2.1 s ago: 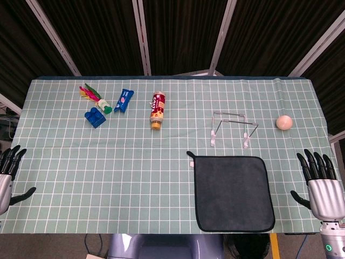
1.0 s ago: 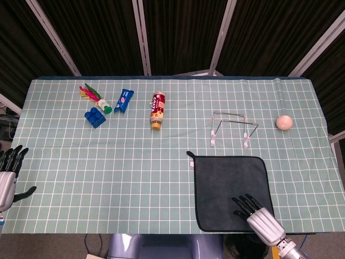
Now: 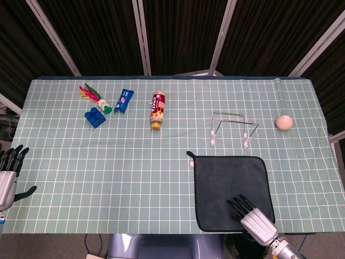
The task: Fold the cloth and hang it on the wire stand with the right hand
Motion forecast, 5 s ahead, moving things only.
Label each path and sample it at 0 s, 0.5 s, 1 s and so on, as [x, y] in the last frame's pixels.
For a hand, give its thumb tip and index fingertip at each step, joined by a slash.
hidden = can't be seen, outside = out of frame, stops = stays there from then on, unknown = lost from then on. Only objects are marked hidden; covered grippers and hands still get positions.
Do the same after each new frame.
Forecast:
grey and blue cloth: [233, 194] [233, 194] [233, 194] [233, 194] [233, 193] [233, 192] [232, 186] [231, 179] [231, 175] stops
right robot hand: [234, 216]/[227, 201] [234, 217]/[227, 202] [233, 220]/[226, 205] [233, 219]/[227, 204] [234, 217]/[227, 203] [235, 212]/[228, 197] [233, 193]/[229, 180] [230, 174]/[227, 160] [230, 163]/[229, 148] [230, 159]/[232, 143] [231, 161]/[231, 144]

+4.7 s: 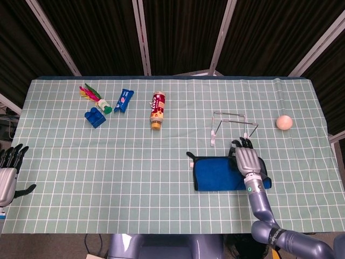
right robot hand: [231, 158]/[232, 142] [231, 162]/[230, 145] [233, 168]/[228, 147] [240, 169]/[240, 156] [243, 174]/[241, 161] [245, 171]/[244, 159] [255, 164]/[256, 149] [260, 166]/[260, 146] [254, 169]/[251, 145] [208, 160]/[204, 149] [198, 165]/[193, 155]

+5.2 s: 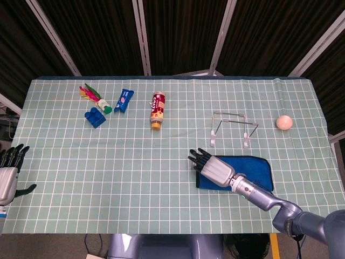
grey and blue cloth: [234, 173] [234, 173] [234, 173] [234, 173] [232, 173] [223, 169] [225, 156] [230, 135] [239, 133] [240, 137] [237, 130]
left robot hand: [36, 185]/[29, 147] [36, 185]/[29, 147] [36, 185]/[29, 146] [37, 185]/[30, 147] [37, 185]/[30, 147] [35, 186]/[27, 147] [34, 187]/[24, 147] [32, 187]/[21, 147] stops
right robot hand: [194, 168]/[188, 157] [194, 170]/[187, 160] [195, 171]/[188, 160] [196, 171]/[188, 161] [196, 169]/[188, 159] [205, 151]/[196, 135] [220, 143]/[217, 117] [236, 131]/[241, 101] [248, 128]/[256, 106] [250, 130]/[257, 113] [247, 121]/[254, 104]

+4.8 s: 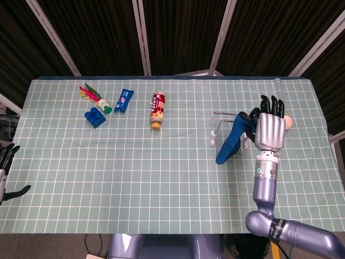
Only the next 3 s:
grey and blue cloth: [237, 134] [238, 124] [237, 122] [237, 119] [236, 119] [233, 133] [233, 133]
left robot hand: [30, 186]/[19, 146] [29, 184]/[19, 145] [29, 183]/[19, 145] [30, 183]/[20, 145] [32, 183]/[24, 145] [34, 184]/[27, 146] [35, 183]/[27, 145]
right robot hand: [247, 127]/[254, 110] [246, 112]/[253, 96] [245, 107]/[251, 91] [244, 101]/[251, 85] [243, 100]/[249, 86] [238, 110]/[250, 77] [237, 107]/[253, 71]

